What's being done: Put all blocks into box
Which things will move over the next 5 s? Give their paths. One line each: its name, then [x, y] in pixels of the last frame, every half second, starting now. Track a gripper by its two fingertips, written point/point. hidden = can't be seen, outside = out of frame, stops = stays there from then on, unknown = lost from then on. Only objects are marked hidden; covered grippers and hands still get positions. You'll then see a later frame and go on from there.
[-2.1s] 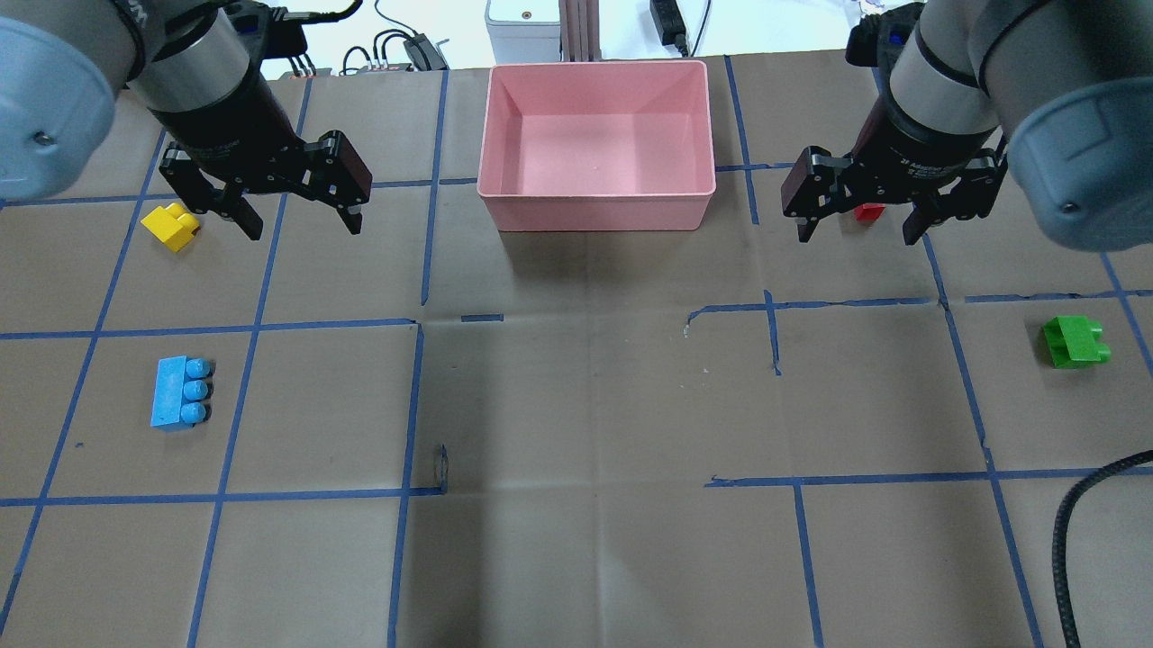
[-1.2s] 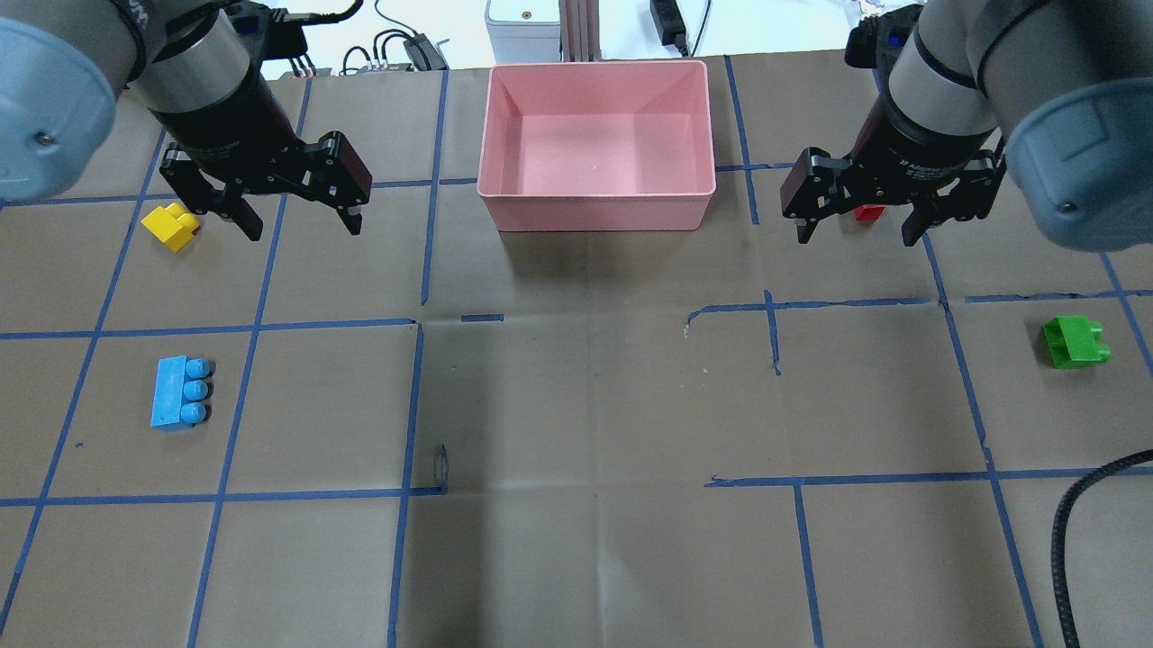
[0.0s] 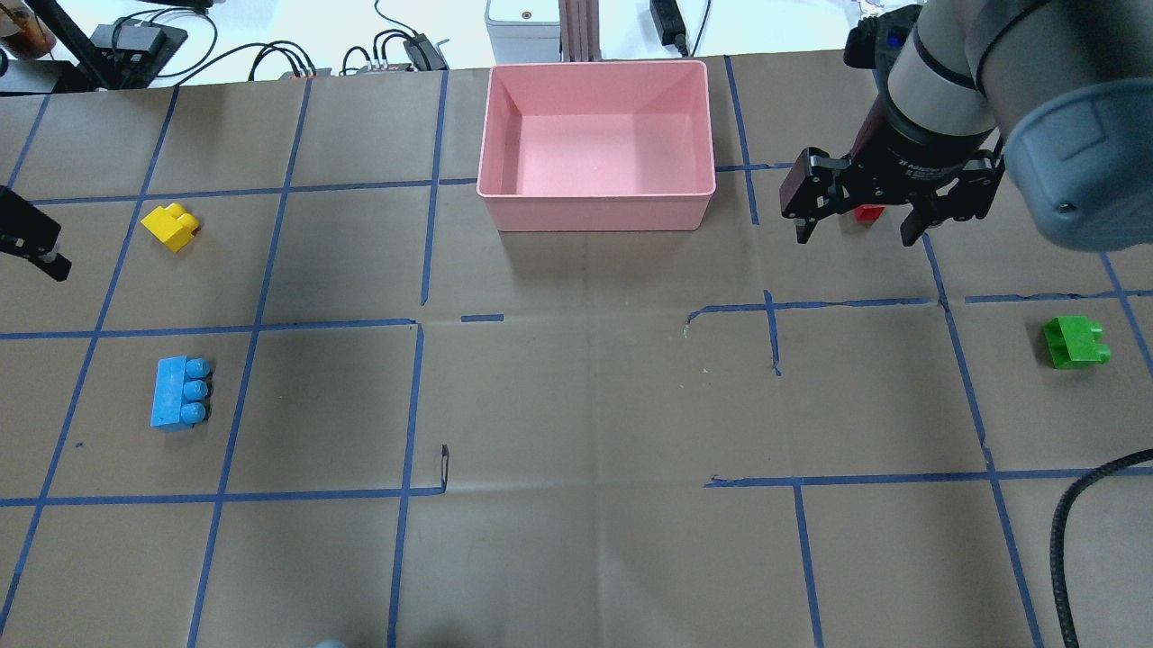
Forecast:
blue block: [180, 392] [180, 392] [180, 392] [180, 392] [180, 392] [180, 392] [178, 395] [175, 399] [121, 332] [68, 245] [245, 140]
robot's left gripper: outside/[71, 275] [10, 334]/[88, 323] [84, 368]/[154, 351] [121, 372]/[183, 355] [155, 380]/[215, 367] [157, 385]/[217, 373] [171, 391]/[213, 384] [170, 394]/[210, 387] [107, 342]/[151, 335] [68, 236]/[117, 234] [236, 122]/[285, 126]
robot's right gripper: [803, 237]/[898, 239] [803, 236]/[898, 239] [804, 238]/[899, 240] [864, 234]/[956, 230] [1027, 234]/[1116, 227] [1093, 267]/outside [1074, 314]/[1151, 315] [1064, 324]/[1137, 318] [1052, 332]/[1120, 322] [1052, 338]/[1118, 328] [1052, 342]/[1114, 332]

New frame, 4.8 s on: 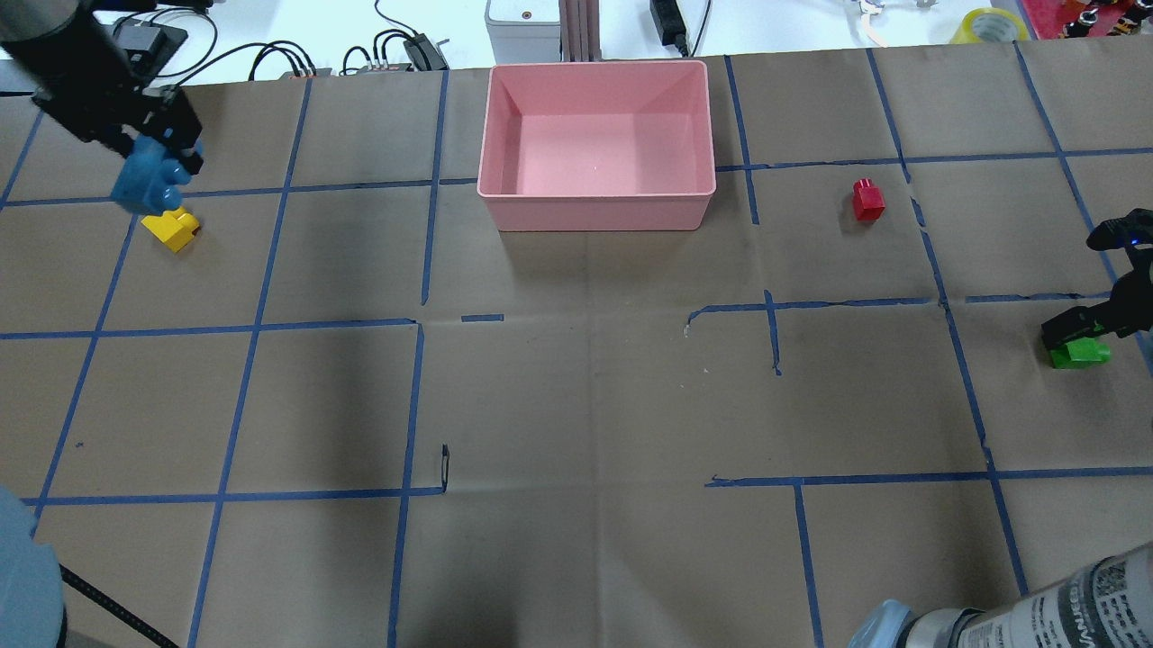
blue block: [150, 175] [394, 85] [519, 95] [543, 125] [546, 156] [546, 160] [546, 160] [546, 160] [546, 160] [541, 160] [533, 160]
green block: [1074, 342] [1075, 344] [1101, 315] [1114, 231] [968, 136] [760, 133] [626, 138] [588, 120] [580, 100] [603, 108] [629, 133]
robot's left gripper: [152, 166]/[200, 168] [391, 79]/[439, 80] [510, 91]/[552, 89] [526, 123]/[565, 120] [510, 93]/[572, 84] [414, 43]/[489, 38] [254, 81]/[330, 81] [97, 137]/[170, 132] outside/[66, 153] outside/[52, 171] [39, 198]/[84, 151]
robot's right gripper: [1051, 342]/[1117, 331] [1055, 342]/[1106, 334] [1080, 316]/[1126, 308] [1097, 239]/[1145, 227] [946, 132]/[990, 114] [730, 126]/[775, 125] [595, 134]/[636, 144] [555, 111]/[594, 120] [562, 85]/[602, 94] [562, 74]/[614, 84] [609, 74]/[671, 79]

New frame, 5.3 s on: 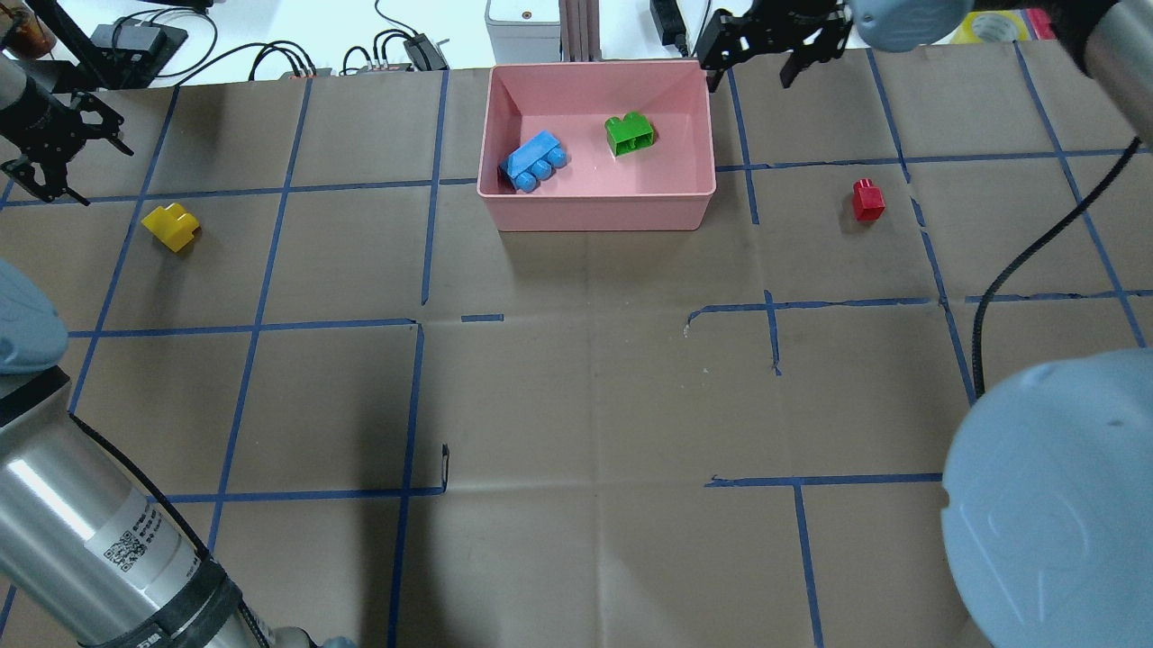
yellow block: [171, 225] [171, 225] [171, 225] [170, 226] [169, 227] [167, 225] [159, 202] [170, 163] [181, 124] [260, 101] [308, 101]
red block: [867, 200] [867, 200] [867, 200] [867, 200] [867, 200] [867, 200] [867, 194] [872, 158] [876, 122] [734, 116] [606, 111]
robot's left gripper: [85, 201]/[125, 156] [134, 224]/[170, 180] [148, 244]/[185, 202] [152, 250]/[187, 209] [158, 248]/[188, 214] [162, 244]/[187, 215] [144, 219]/[171, 190] [108, 180]/[146, 154] [148, 138]/[195, 123] [243, 113]/[291, 103] [292, 113]/[340, 103]
robot's right gripper: [714, 91]/[782, 87] [828, 123]/[902, 112] [847, 191]/[912, 190] [835, 205]/[895, 207] [837, 189]/[896, 189] [840, 199]/[896, 197] [848, 209]/[883, 207] [860, 209]/[881, 208] [867, 141]/[891, 139] [711, 130]/[732, 133] [586, 111]/[611, 120]

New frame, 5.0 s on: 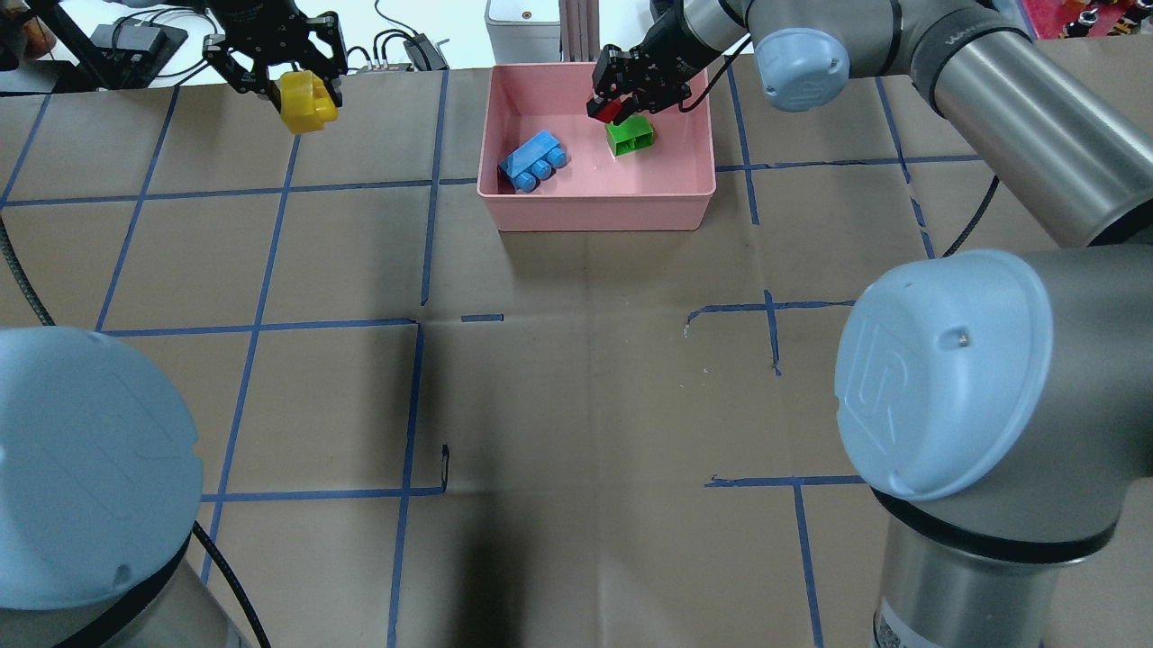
yellow block: [306, 101] [377, 91] [489, 82] [558, 102] [586, 128] [609, 149] stops
red block: [609, 106] [573, 184] stops
robot's left gripper: [291, 113]/[338, 103] [354, 100]/[400, 89] [479, 89]/[521, 77] [536, 105]/[575, 92] [524, 104]/[583, 84] [471, 121]/[540, 102] [368, 141]/[449, 127] [296, 191]/[385, 180] [278, 199]/[369, 189] [266, 198]/[359, 188] [263, 197]/[356, 191]
robot's right gripper: [588, 113]/[612, 121] [582, 98]/[633, 117] [700, 97]/[765, 111] [816, 126]/[905, 121] [818, 196]/[914, 185] [805, 270]/[899, 257] [804, 284]/[897, 270] stops

